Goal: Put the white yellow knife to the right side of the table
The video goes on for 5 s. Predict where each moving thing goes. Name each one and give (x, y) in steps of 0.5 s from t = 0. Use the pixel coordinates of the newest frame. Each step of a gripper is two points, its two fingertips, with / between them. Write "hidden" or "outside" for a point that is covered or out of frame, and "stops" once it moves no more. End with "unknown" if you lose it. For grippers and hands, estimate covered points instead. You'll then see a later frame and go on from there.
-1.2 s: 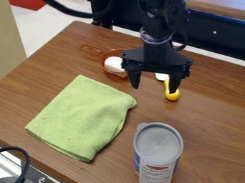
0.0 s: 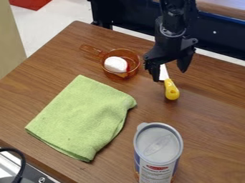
white knife with yellow handle: (166, 79) (166, 79) (166, 79) (166, 80) (175, 85) (186, 91) (198, 97) (196, 100) (186, 100) (184, 107) (182, 114)
black robot gripper: (156, 81)/(183, 72) (161, 89)/(188, 80) (160, 95)/(185, 86) (164, 95)/(181, 90) (176, 100)/(191, 95) (188, 106)/(203, 101) (200, 112)/(215, 106) (202, 114)/(216, 107) (198, 113)/(208, 104) (196, 120)/(205, 110) (193, 126)/(202, 117)

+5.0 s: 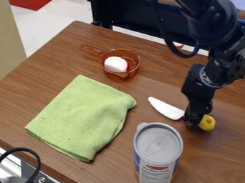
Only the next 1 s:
black robot gripper: (193, 126)/(202, 117) (184, 115)/(201, 103) (174, 104)/(201, 90)

